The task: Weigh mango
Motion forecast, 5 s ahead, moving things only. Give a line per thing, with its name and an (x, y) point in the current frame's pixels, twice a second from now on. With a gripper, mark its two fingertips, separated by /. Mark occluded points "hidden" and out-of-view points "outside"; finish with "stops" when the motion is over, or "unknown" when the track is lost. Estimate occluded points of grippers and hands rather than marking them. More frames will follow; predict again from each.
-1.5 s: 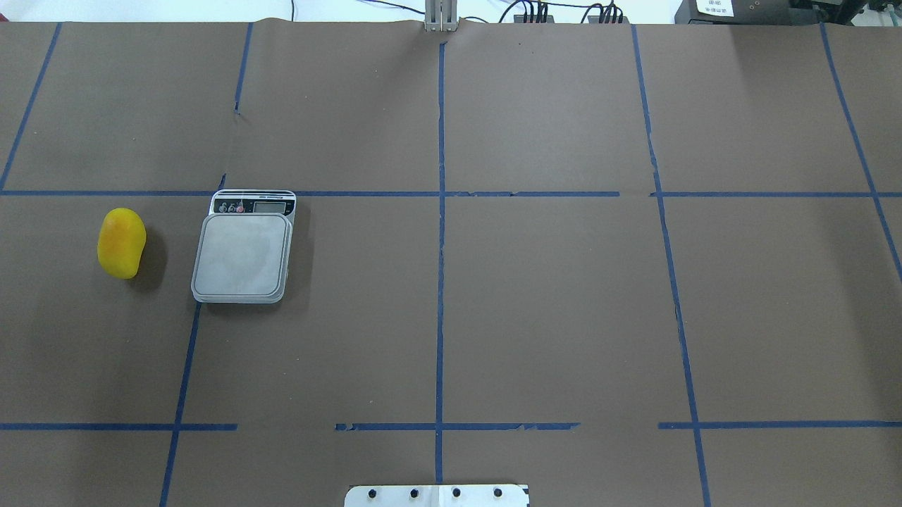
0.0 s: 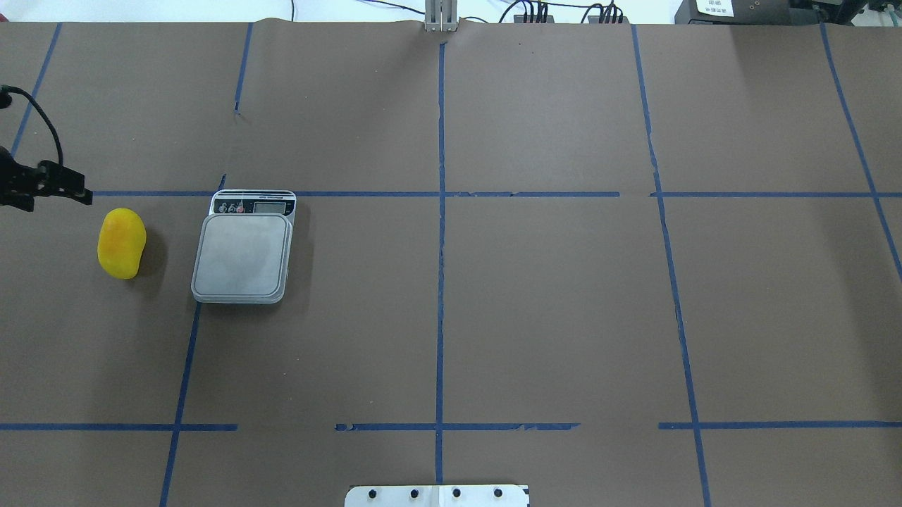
yellow mango: (121, 242) (121, 242) (122, 242) (125, 244) (88, 238) (42, 208) (101, 211) (177, 221) (224, 234) stops
robot's left gripper: (32, 199)/(87, 197) (79, 229)/(131, 229) (95, 244)/(146, 246) (107, 251)/(153, 254) (90, 248)/(123, 251) (34, 217)/(72, 219) (86, 191)/(125, 190) (192, 229)/(227, 227) (216, 250)/(249, 250) (213, 253)/(253, 254) (154, 195)/(211, 200)

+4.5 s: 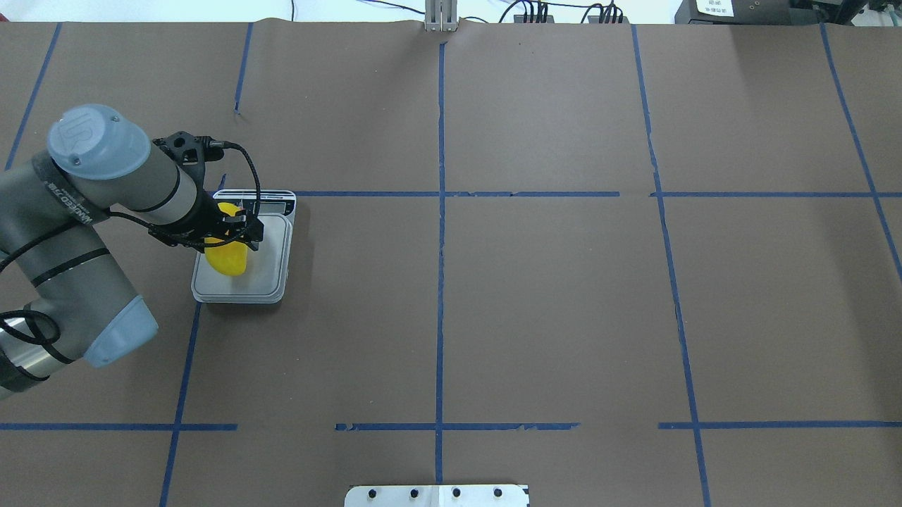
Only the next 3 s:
robot's left gripper: (212, 252)/(254, 253) (146, 188)/(204, 194) outside/(31, 134) outside outside stops

